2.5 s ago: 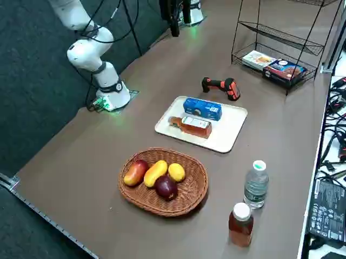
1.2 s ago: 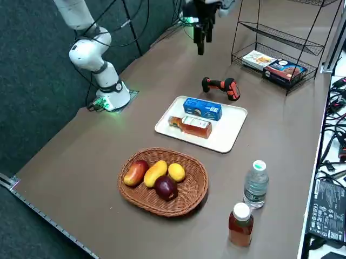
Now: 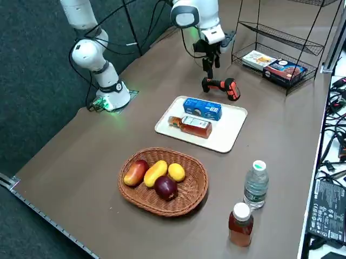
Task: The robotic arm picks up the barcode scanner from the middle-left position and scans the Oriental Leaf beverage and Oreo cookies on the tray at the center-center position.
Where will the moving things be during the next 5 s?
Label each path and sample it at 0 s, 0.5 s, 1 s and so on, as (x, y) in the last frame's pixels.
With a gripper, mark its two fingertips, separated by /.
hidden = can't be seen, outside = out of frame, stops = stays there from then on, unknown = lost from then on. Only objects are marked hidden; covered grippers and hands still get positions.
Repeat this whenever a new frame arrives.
orange and black barcode scanner: (222, 87) (222, 87) (222, 87) (222, 87) (222, 87) (223, 86) (222, 86) (216, 86) (211, 86) (207, 88) (205, 90)
gripper: (210, 78)/(217, 67) (214, 85)/(220, 74) (215, 88)/(223, 78) (216, 90)/(223, 81) (216, 91)/(224, 82) (219, 90)/(223, 86) (220, 86)/(224, 81) (219, 81)/(223, 76) (208, 89)/(212, 84) (205, 93)/(208, 88) (202, 94)/(206, 89)

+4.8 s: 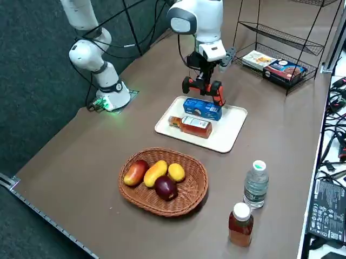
orange and black barcode scanner: (205, 90) (205, 90) (205, 89) (204, 89) (212, 83) (219, 79) (222, 86) (221, 87) stops
gripper: (203, 94)/(206, 88) (201, 95)/(204, 90) (201, 96)/(204, 90) (202, 93)/(205, 87) (210, 82)/(213, 77) (218, 83)/(221, 79) (219, 88)/(223, 83) (219, 90)/(222, 85) stops

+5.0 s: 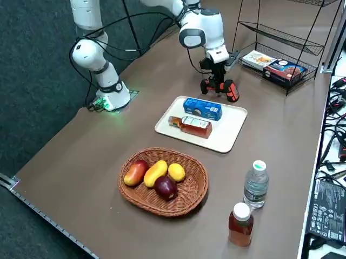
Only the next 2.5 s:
gripper: (218, 92)/(222, 87) (216, 91)/(223, 82) (216, 76)/(224, 66) (209, 68)/(216, 56) (201, 64)/(208, 50) (186, 49)/(195, 36)

